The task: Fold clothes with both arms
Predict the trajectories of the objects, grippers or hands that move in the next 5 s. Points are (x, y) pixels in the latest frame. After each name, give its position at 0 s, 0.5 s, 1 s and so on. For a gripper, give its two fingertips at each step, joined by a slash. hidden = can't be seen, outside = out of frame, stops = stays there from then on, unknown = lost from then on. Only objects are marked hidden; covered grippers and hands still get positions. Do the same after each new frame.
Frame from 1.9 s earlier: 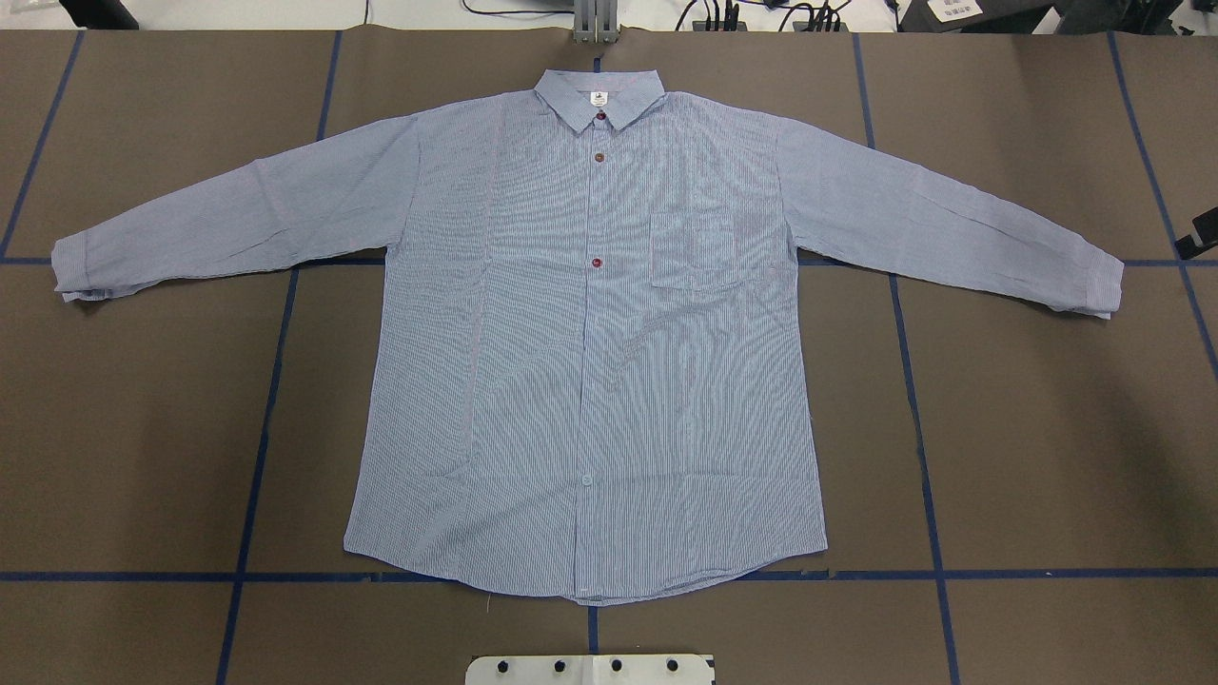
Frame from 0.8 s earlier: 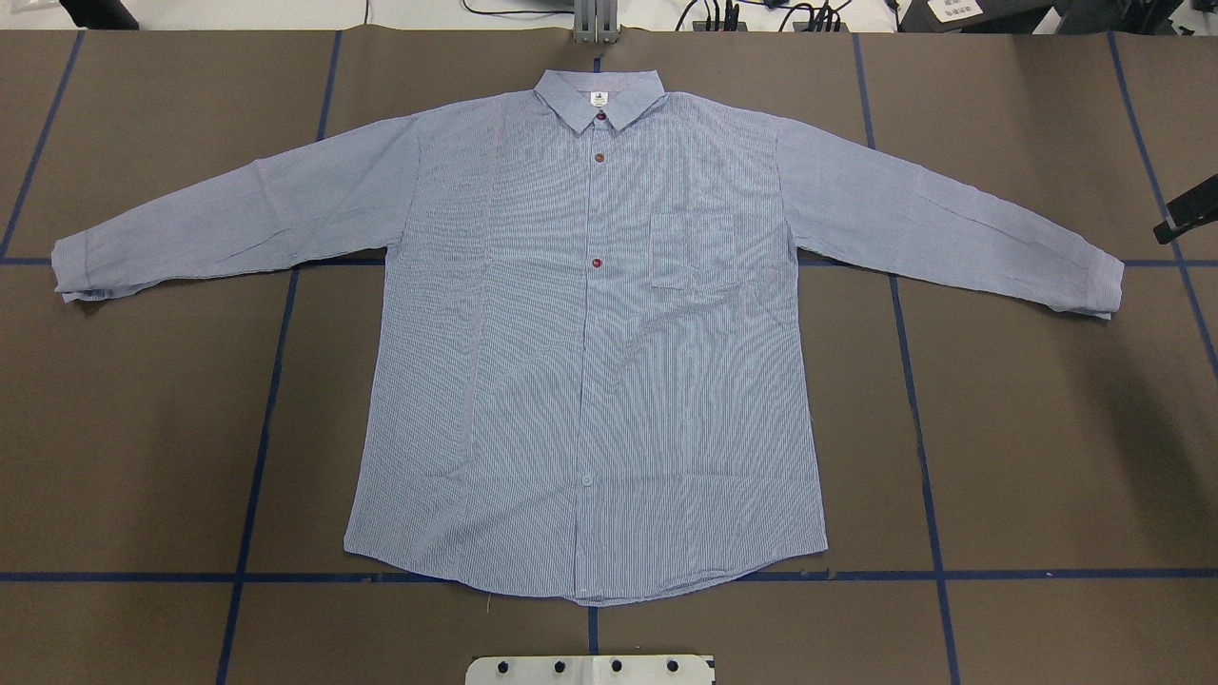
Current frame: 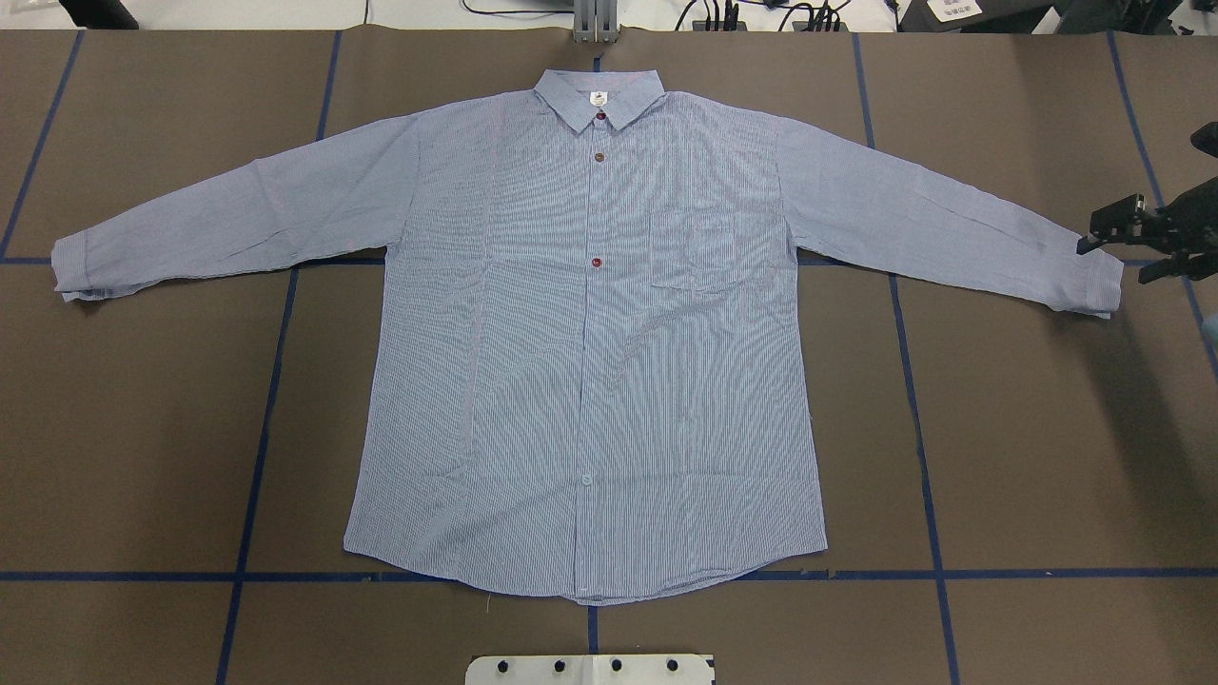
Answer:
light blue striped shirt: (592, 327) (592, 327) (592, 327) (593, 328) (596, 331) (596, 332) (585, 331) (574, 334) (564, 338) stops
robot's right gripper: (1082, 249)/(1140, 275) (1065, 277)/(1124, 305) (1071, 289)/(1124, 314) (1083, 300)/(1129, 322) (1102, 312)/(1108, 316) (1096, 291)/(1097, 292) (989, 207)/(990, 207) (777, 176)/(778, 177) (599, 181)/(600, 181) (524, 207)/(553, 215) (523, 234)/(590, 241)

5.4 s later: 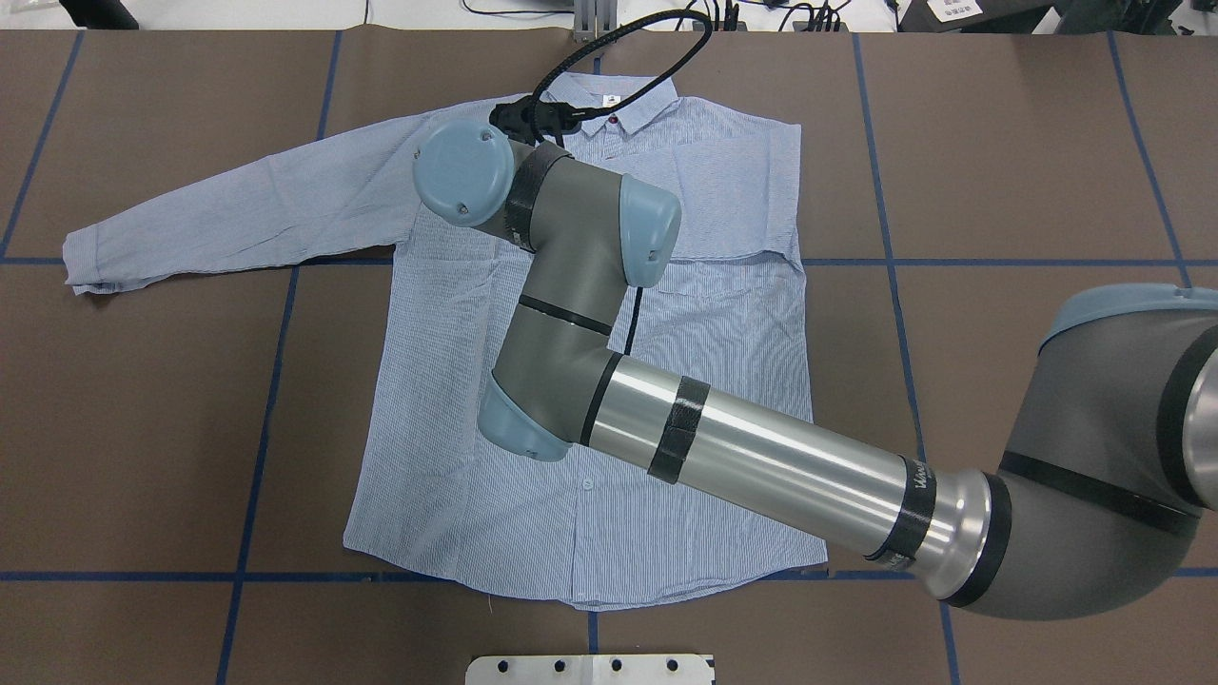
robot's left gripper: outside outside outside outside outside/(53, 194) (49, 238)/(100, 242) (54, 246)/(98, 250) (58, 249)/(94, 252) (71, 251)/(86, 253) (101, 239)/(101, 239) (200, 173)/(201, 173)
robot's right gripper: (540, 230)/(608, 231) (577, 209)/(648, 203) (721, 175)/(802, 168) (894, 157)/(976, 146) (1006, 157)/(1088, 162) (1036, 175)/(1117, 182) (1041, 180)/(1122, 188) (1044, 184)/(1126, 192) (1049, 182)/(1130, 190) (1062, 174)/(1144, 182) (1084, 175)/(1166, 183)

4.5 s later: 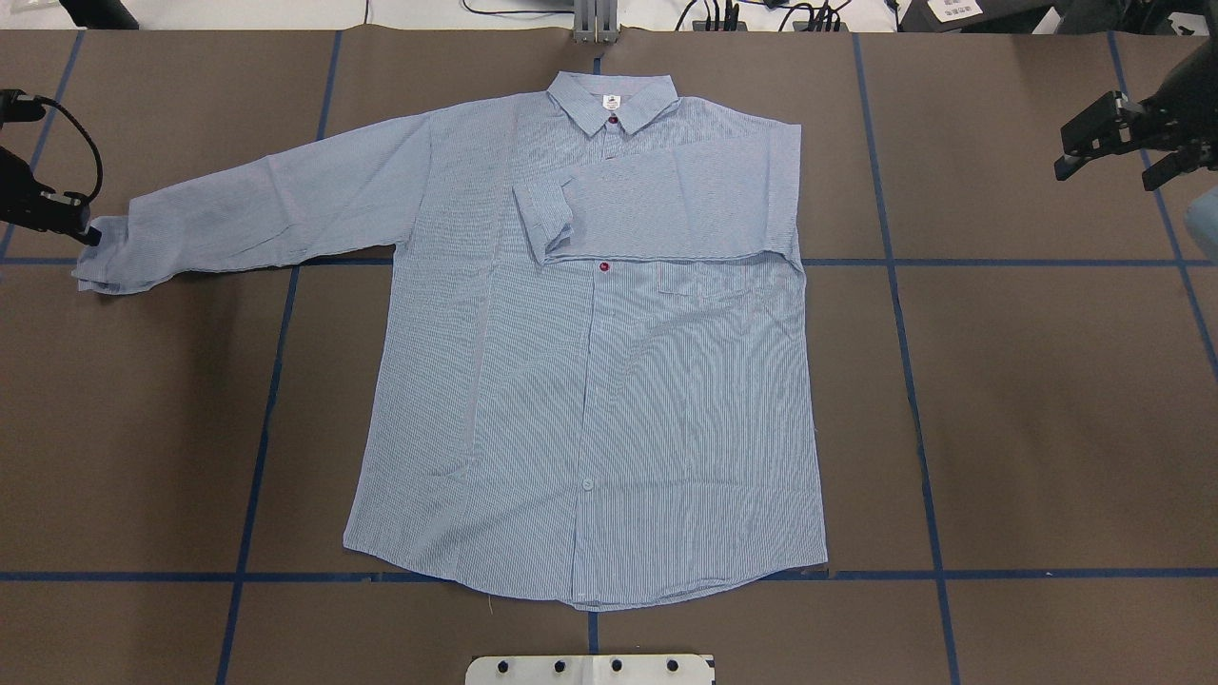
light blue striped shirt: (561, 339) (565, 339) (589, 343) (597, 348) stops
robot's left gripper: (106, 237)/(107, 237) (211, 167)/(212, 167) (449, 187)/(450, 186) (640, 211)/(641, 211) (701, 195)/(702, 195) (703, 202)/(726, 180) (668, 220)/(721, 169) (560, 248)/(614, 206) (486, 240)/(540, 206) (478, 242)/(532, 208) (477, 243)/(531, 209)
robot's right gripper: (1065, 173)/(1147, 182) (1085, 175)/(1167, 184) (1109, 187)/(1192, 194) (1119, 197)/(1202, 205) (1120, 201)/(1203, 209) (1088, 207)/(1168, 218) (952, 238)/(1024, 265) (787, 359)/(847, 406) (775, 483)/(828, 533) (793, 519)/(843, 565) (796, 530)/(842, 572)

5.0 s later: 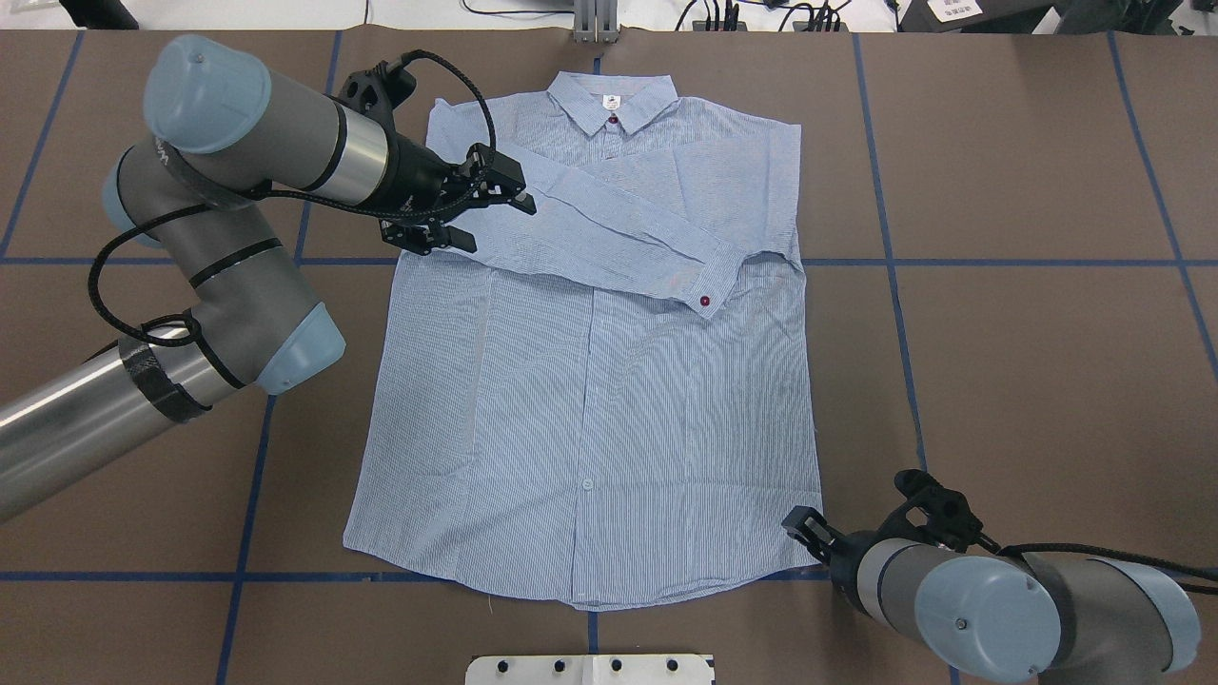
light blue striped shirt: (598, 348) (598, 348) (598, 348) (599, 348) (599, 348) (599, 348) (599, 348) (599, 348) (600, 348) (598, 365) (595, 394)
robot's left gripper: (477, 243)/(531, 209) (477, 243)/(531, 209) (474, 246)/(528, 212) (429, 324)/(485, 292) (367, 468)/(427, 441) (350, 529)/(404, 506) (331, 538)/(382, 516) (338, 541)/(383, 521) (359, 533)/(368, 529) (361, 536)/(362, 535) (332, 578)/(333, 577)
robot's right gripper: (796, 529)/(842, 572) (799, 535)/(839, 572) (813, 550)/(816, 552) (828, 544)/(829, 546) (829, 538)/(830, 539) (829, 537)/(830, 538) (829, 538)/(830, 539) (830, 538)/(832, 539) (830, 539)/(831, 540) (827, 541)/(828, 542) (869, 550)/(870, 551)

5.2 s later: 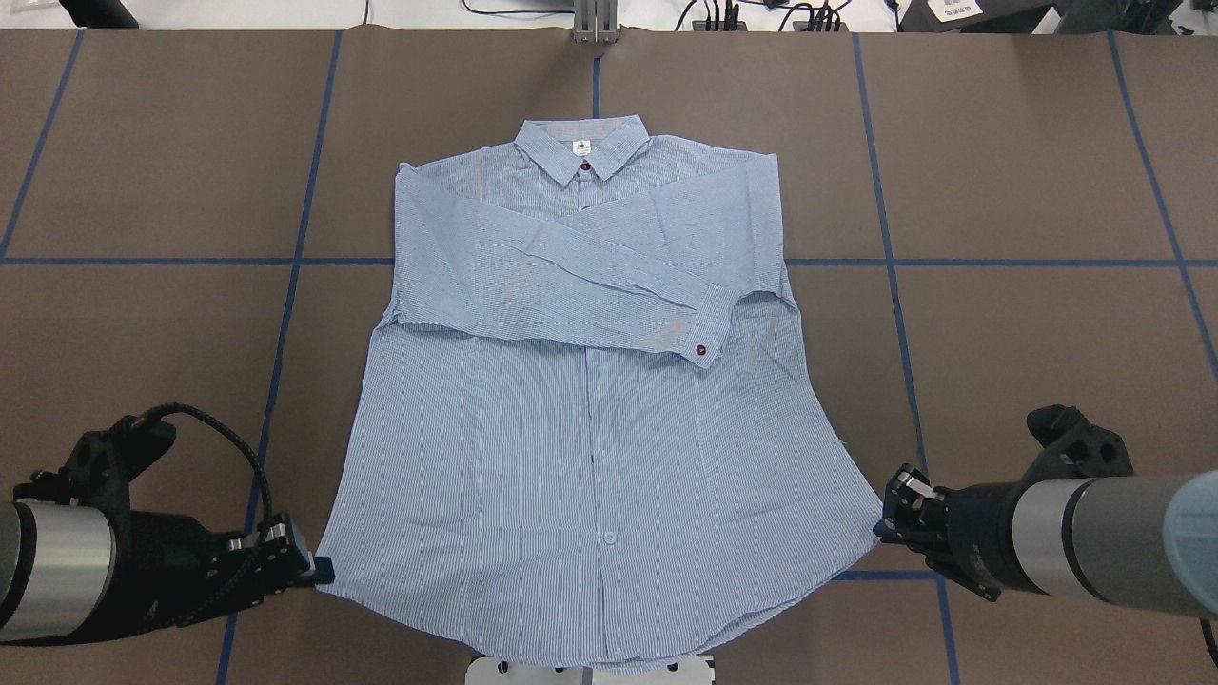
light blue striped shirt: (594, 405) (594, 315) (591, 277) (587, 263) (586, 259) (577, 242) stops
robot's left gripper: (331, 565)/(332, 564) (368, 383)/(369, 382) (353, 242)/(354, 242) (368, 185)/(369, 184) (381, 159)/(382, 158) (383, 136)/(385, 135) (363, 133)/(385, 116) (361, 122)/(387, 102) (343, 127)/(368, 107) stops
robot's right gripper: (878, 524)/(879, 525) (828, 370)/(829, 372) (819, 238)/(820, 239) (797, 176)/(798, 177) (774, 165)/(775, 166) (775, 168)/(777, 169) (774, 151)/(796, 168) (770, 175)/(797, 202) (763, 270)/(800, 309) (755, 328)/(791, 365) (754, 340)/(783, 369)

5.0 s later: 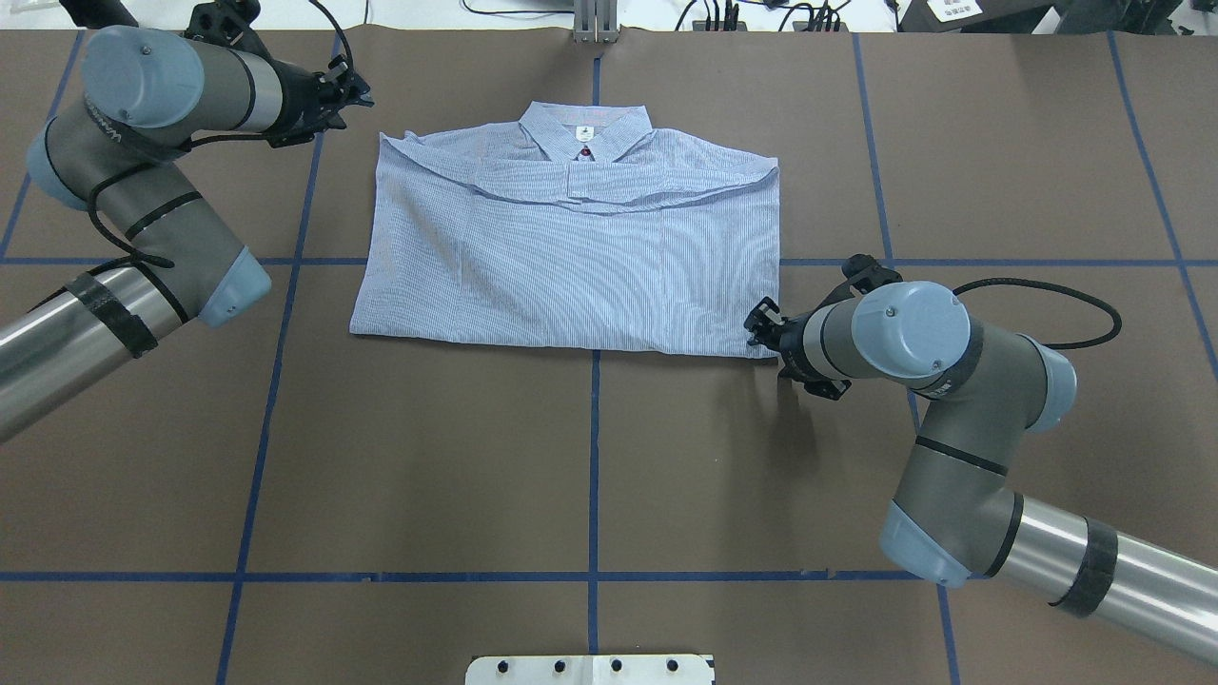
light blue striped shirt: (575, 238) (575, 238) (609, 272) (665, 353) (706, 445) stops
robot's left gripper: (344, 122)/(369, 101) (343, 123)/(368, 103) (348, 118)/(373, 97) (372, 109)/(397, 87) (389, 134)/(414, 109) (386, 246)/(413, 220) (418, 378)/(444, 351) (434, 406)/(461, 380) (450, 401)/(474, 379) (449, 397)/(466, 382) (436, 411)/(463, 387)
robot's right gripper: (755, 339)/(785, 370) (759, 353)/(760, 353) (790, 385)/(791, 385) (817, 540)/(818, 540) (828, 653)/(840, 661) (805, 491)/(858, 546) (804, 313)/(856, 367) (813, 298)/(866, 350) stops

